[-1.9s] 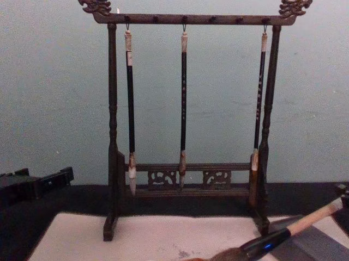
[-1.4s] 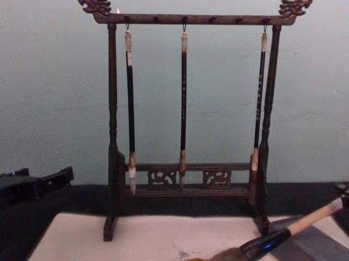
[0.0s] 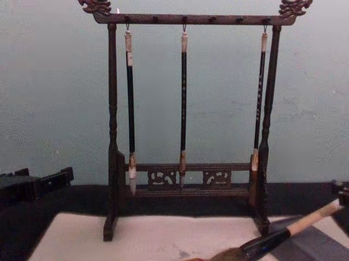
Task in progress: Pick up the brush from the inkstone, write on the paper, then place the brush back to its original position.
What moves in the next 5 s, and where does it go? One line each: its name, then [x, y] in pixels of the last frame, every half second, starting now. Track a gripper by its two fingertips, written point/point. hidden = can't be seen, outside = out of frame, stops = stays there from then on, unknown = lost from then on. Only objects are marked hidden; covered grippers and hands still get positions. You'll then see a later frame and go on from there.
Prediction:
robot's right gripper: [335, 183]/outside [332, 189]/outside [322, 207]/outside [319, 209]/outside [320, 204]/[348, 219] [326, 193]/[348, 216] [333, 188]/outside [335, 188]/outside [331, 187]/[343, 219] [328, 186]/[337, 219] [328, 186]/[337, 220]

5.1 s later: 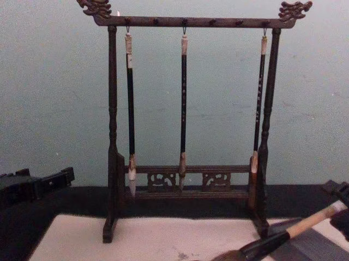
large calligraphy brush with wooden handle: [271, 243] [272, 241] [272, 241] [272, 241] [272, 242] [273, 242] [268, 240] [253, 234] [235, 227] [223, 222] [213, 215]
robot's right gripper: [328, 187]/[337, 220] [327, 189]/[337, 223] [327, 188]/[337, 222] [328, 195]/[335, 215] [332, 202]/[334, 209] [332, 202]/[334, 209] [328, 200]/[330, 206] [302, 187]/[305, 192] [280, 179]/[285, 183] [262, 167]/[268, 169] [241, 163]/[247, 163]

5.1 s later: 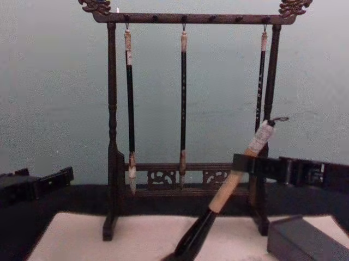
large calligraphy brush with wooden handle: [212, 213] [216, 202] [209, 199] [202, 197] [204, 194] [200, 202] [191, 221] [190, 235] [217, 227] [226, 216] [209, 201]
robot's right gripper: [239, 159]/[245, 159] [237, 141]/[243, 140] [225, 136]/[231, 134] [204, 130]/[211, 127] [203, 119]/[209, 117] [196, 121]/[203, 118] [176, 156]/[183, 152] [190, 157]/[196, 154] [218, 148]/[224, 145] [242, 140]/[248, 138] [221, 108]/[226, 107]

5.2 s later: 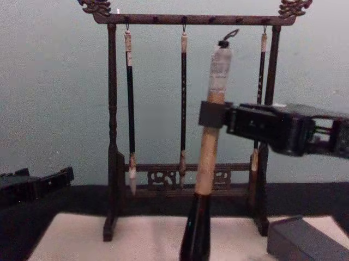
large calligraphy brush with wooden handle: [202, 195] [186, 222] [209, 223] [237, 214] [243, 198] [222, 180] [200, 166] [197, 168] [201, 166] [215, 176] [233, 185]
robot's right gripper: [205, 108]/[211, 106] [187, 138]/[193, 136] [210, 146]/[215, 144] [242, 137]/[247, 136] [251, 122]/[256, 121] [224, 93]/[229, 93] [207, 84]/[213, 86] [208, 93]/[214, 95] [214, 97]/[219, 99] [231, 112]/[236, 115] [253, 124]/[257, 128]

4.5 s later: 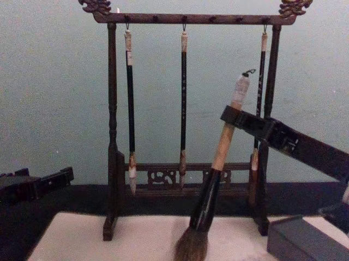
large calligraphy brush with wooden handle: [215, 176] [233, 185] [234, 185] [234, 187] [237, 196] [242, 204] [248, 211] [254, 217] [259, 222] [264, 226] [266, 229]
robot's right gripper: [231, 112]/[236, 115] [253, 124]/[257, 128] [257, 126]/[261, 130] [260, 128]/[264, 134] [266, 142]/[269, 148] [271, 155]/[274, 161] [277, 167]/[280, 173] [282, 176]/[286, 183] [287, 187]/[290, 194] [295, 191]/[299, 197] [285, 182]/[290, 187]

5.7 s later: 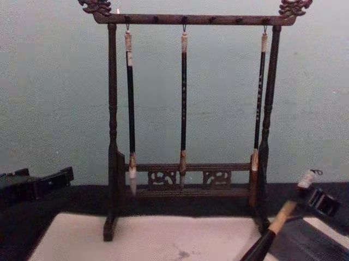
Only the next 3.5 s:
large calligraphy brush with wooden handle: [270, 234] [273, 235] [277, 233] stops
robot's right gripper: [292, 192]/[299, 197] [296, 197]/[303, 202] [290, 194]/[306, 206] [291, 197]/[323, 220] [309, 201]/[348, 225] [318, 184]/outside [318, 178]/outside [318, 178]/outside

